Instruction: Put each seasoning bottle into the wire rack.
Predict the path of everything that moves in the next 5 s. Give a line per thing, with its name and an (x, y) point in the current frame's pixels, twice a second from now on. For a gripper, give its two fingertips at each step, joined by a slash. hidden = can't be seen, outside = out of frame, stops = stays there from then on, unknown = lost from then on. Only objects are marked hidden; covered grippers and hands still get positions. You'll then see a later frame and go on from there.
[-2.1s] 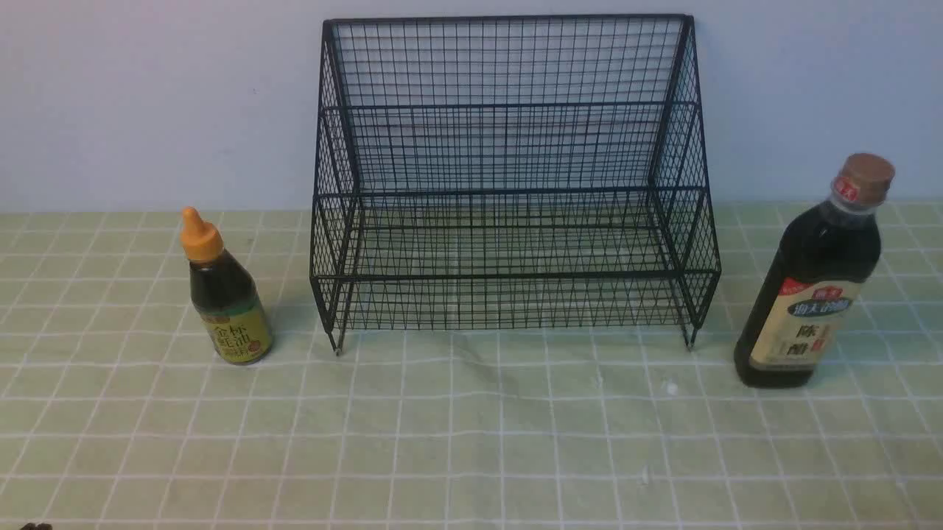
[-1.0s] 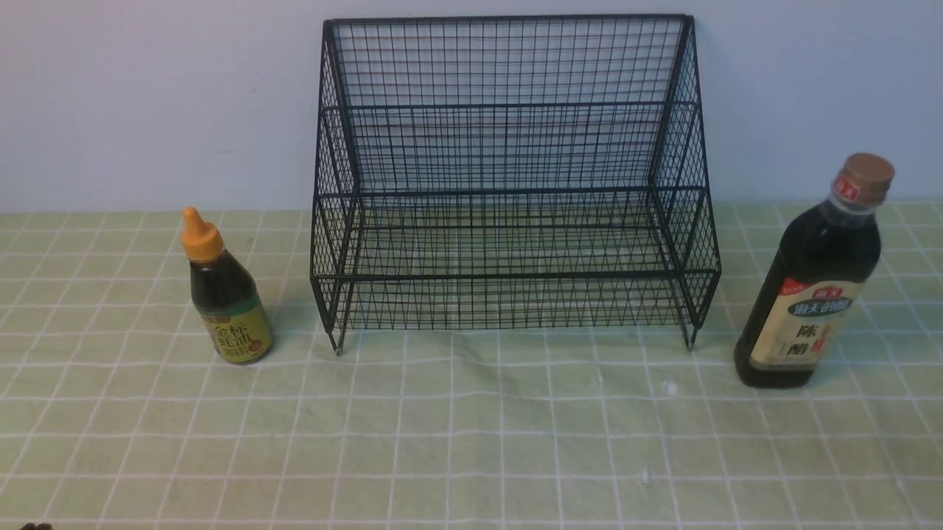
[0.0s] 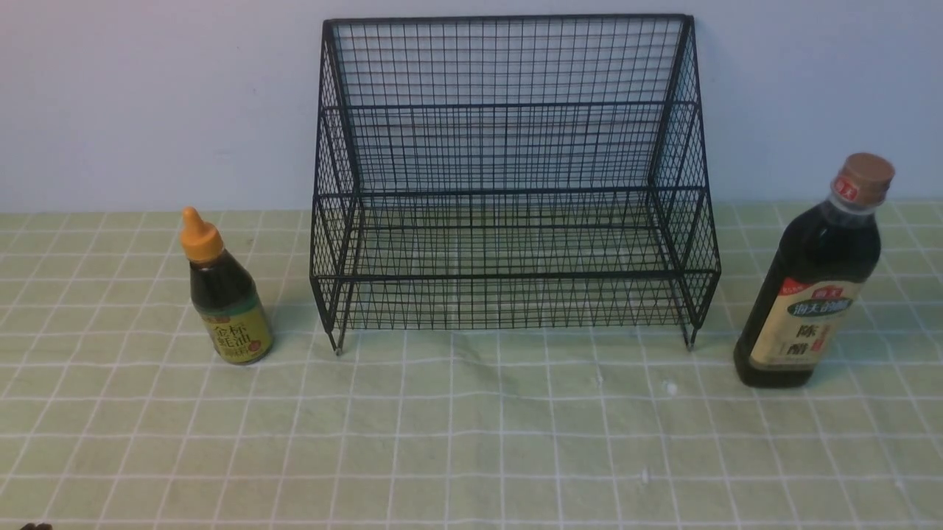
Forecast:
large dark vinegar bottle with brown cap: (813, 280) (814, 280) (815, 280) (816, 280) (857, 102) (759, 87) (694, 149) (673, 190) (674, 201) stops
right gripper: outside outside outside (825, 191)/(837, 156) outside outside (667, 65)/(687, 32) (669, 70)/(689, 32) (689, 55)/(708, 22) outside outside

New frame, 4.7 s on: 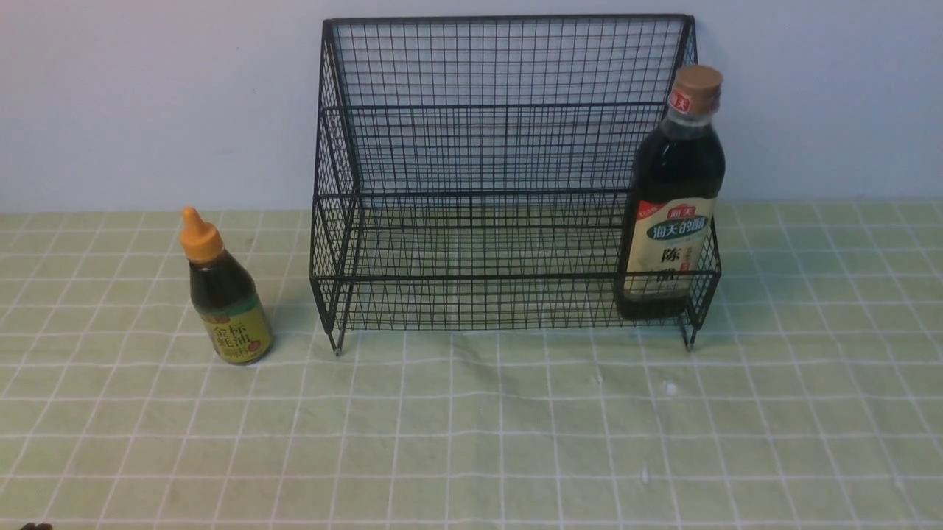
left gripper: (29, 526)/(46, 526) (29, 526)/(46, 526) (29, 526)/(46, 526) (29, 526)/(46, 526) (29, 526)/(46, 526) (25, 510)/(43, 510) (19, 486)/(38, 486) outside (106, 292)/(104, 318) (144, 265)/(135, 288) (181, 237)/(167, 258)

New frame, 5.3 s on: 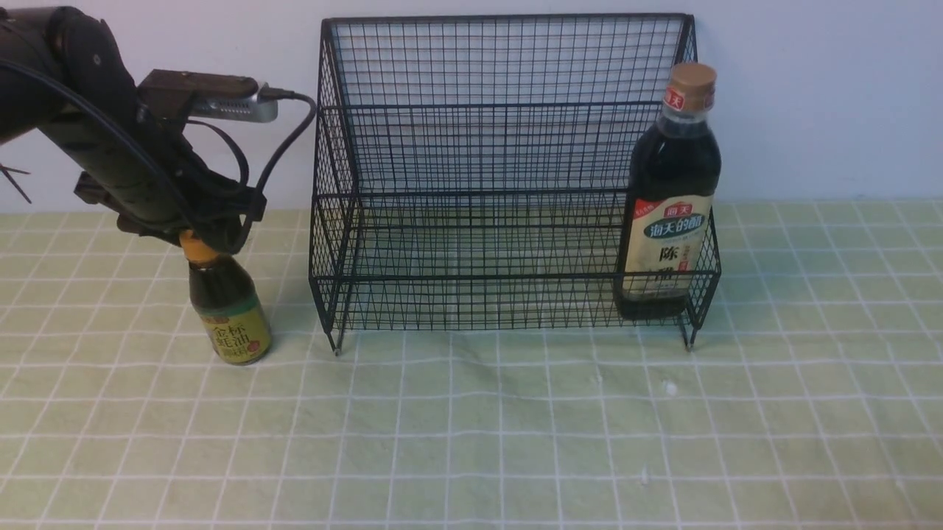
small sauce bottle with orange cap: (225, 294) (221, 271) (262, 165) (351, 175) (366, 238) (373, 244) stops
left gripper: (203, 221)/(186, 240) (195, 195)/(177, 213) (225, 81)/(208, 97) (332, 101)/(314, 116) (359, 164)/(337, 178) (350, 128)/(315, 145) (214, 34)/(193, 54) (12, 216)/(26, 249) (31, 448)/(50, 453) (40, 478)/(58, 481) (49, 508)/(66, 509)

